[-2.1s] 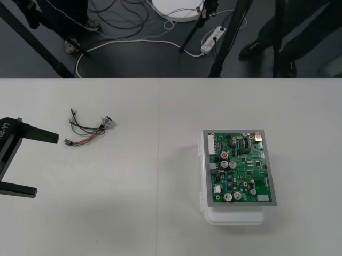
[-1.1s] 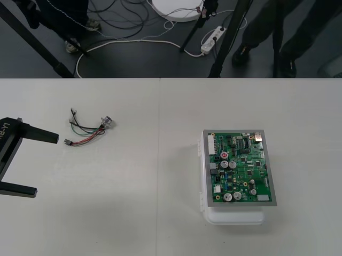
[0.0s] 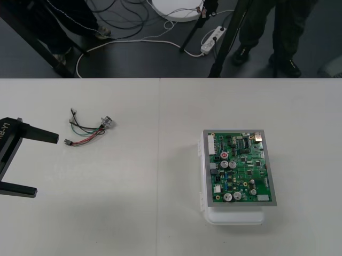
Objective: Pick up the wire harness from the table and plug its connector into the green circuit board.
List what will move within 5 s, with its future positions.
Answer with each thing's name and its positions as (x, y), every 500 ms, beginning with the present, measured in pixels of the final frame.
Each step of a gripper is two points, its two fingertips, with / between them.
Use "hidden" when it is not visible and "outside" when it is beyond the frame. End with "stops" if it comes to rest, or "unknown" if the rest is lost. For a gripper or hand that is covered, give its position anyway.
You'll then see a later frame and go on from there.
robot's left gripper: (32, 192)/(54, 144) (32, 192)/(54, 144) (32, 192)/(54, 144) (34, 192)/(55, 145) (36, 179)/(51, 139) (46, 161)/(57, 125) (52, 148)/(69, 115) (61, 134)/(83, 107) (68, 116)/(90, 98) (74, 103)/(94, 95) (78, 99)/(98, 102)
robot's right gripper: outside outside outside outside outside outside outside/(341, 133) (325, 191)/(318, 148) (313, 193)/(306, 149) (313, 181)/(308, 139) (301, 187)/(296, 145)

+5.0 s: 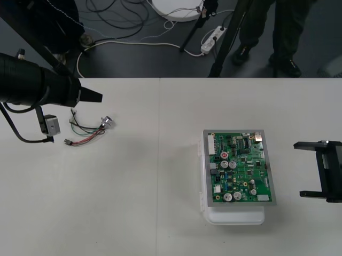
robot's left gripper: (78, 99)/(98, 102) (80, 94)/(96, 109) (85, 102)/(99, 122) (78, 102)/(93, 121) (69, 97)/(86, 113) (74, 107)/(90, 121) (79, 111)/(92, 128) (85, 117)/(99, 132) (92, 121)/(107, 135) (98, 119)/(112, 134) (97, 120)/(112, 134)
robot's right gripper: (301, 187)/(296, 145) (294, 190)/(289, 150) (292, 191)/(287, 151) (294, 188)/(289, 147) (294, 185)/(291, 144) (294, 184)/(291, 143) (294, 186)/(290, 146) (292, 191)/(287, 149) (291, 198)/(284, 155) stops

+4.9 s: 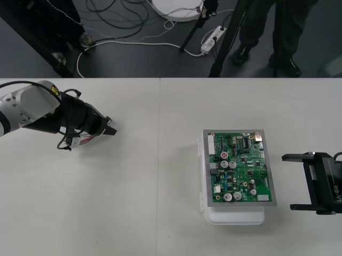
multicolored wire harness: (90, 129) (90, 129) (90, 129) (91, 129) (93, 129) (95, 130) (90, 131) (85, 134) (81, 139) (77, 144) (69, 152)
robot's left gripper: (97, 120)/(111, 134) (98, 119)/(113, 134) (100, 120)/(111, 133) (103, 124)/(107, 129) (103, 124)/(107, 129) (106, 123)/(110, 127) (101, 125)/(106, 128) (94, 123)/(99, 126) (88, 121)/(94, 121) (86, 125)/(92, 121) (76, 132)/(81, 124)

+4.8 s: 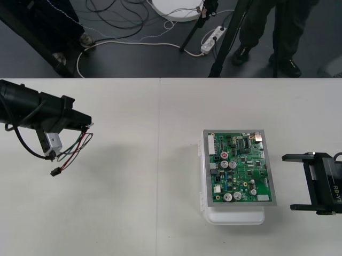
multicolored wire harness: (73, 149) (65, 156) (78, 158) (97, 160) (115, 158) (130, 153) (145, 147) (156, 140) (166, 133) (172, 129) (176, 126)
robot's left gripper: (81, 129)/(87, 124) (72, 136)/(78, 127) (80, 143)/(85, 131) (97, 139)/(100, 126) (114, 139)/(115, 124) (116, 135)/(114, 121) (127, 136)/(124, 123) (131, 132)/(127, 120) (142, 130)/(136, 119) (149, 133)/(141, 124) (150, 131)/(142, 122)
robot's right gripper: (291, 201)/(284, 158) (291, 201)/(284, 158) (291, 201)/(284, 158) (291, 201)/(284, 158) (292, 202)/(284, 159) (292, 201)/(285, 158) (294, 196)/(285, 154) (295, 188)/(287, 146) (300, 184)/(286, 142) (270, 161)/(267, 122) (262, 137)/(269, 109)

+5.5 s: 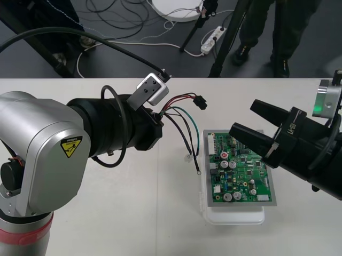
multicolored wire harness: (181, 123) (181, 123) (181, 122) (181, 122) (181, 122) (181, 122) (181, 122) (183, 122) (184, 122) (187, 117) (203, 109)
robot's left gripper: (157, 127)/(149, 118) (157, 127)/(149, 118) (157, 126)/(149, 117) (157, 126)/(149, 117) (157, 126)/(149, 117) (157, 126)/(149, 117) (157, 126)/(149, 117) (157, 126)/(149, 116) (164, 133)/(140, 107) (164, 133)/(140, 106) (163, 130)/(139, 104)
robot's right gripper: (232, 124)/(251, 103) (218, 122)/(244, 105) (194, 118)/(223, 104) (184, 111)/(214, 95) (180, 107)/(209, 93) (180, 107)/(209, 93) (189, 102)/(202, 96) (195, 99)/(198, 97) (195, 99)/(198, 97) (194, 98)/(198, 96) (218, 92)/(220, 90)

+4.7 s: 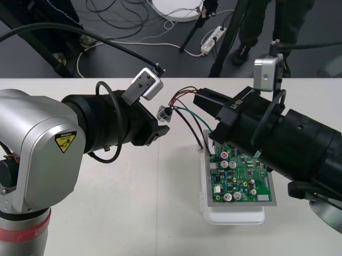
multicolored wire harness: (188, 114) (213, 107) (222, 105) (236, 123) (229, 135) (219, 131) (208, 128) (202, 127) (197, 127) (192, 128) (191, 126)
robot's left gripper: (162, 131)/(137, 105) (165, 130)/(141, 104) (158, 135)/(140, 106) (146, 139)/(140, 102) (145, 140)/(142, 100) (150, 153)/(150, 103) (169, 157)/(167, 106) (180, 151)/(177, 97) (188, 149)/(186, 94) (192, 150)/(190, 93) (196, 153)/(196, 95)
robot's right gripper: (197, 94)/(200, 92) (227, 91)/(229, 88) (243, 93)/(244, 89) (263, 115)/(263, 110) (259, 121)/(259, 115) (246, 126)/(246, 120) (232, 119)/(233, 112) (226, 115)/(227, 109) (219, 118)/(220, 112) (214, 119)/(215, 113) (212, 117)/(213, 110)

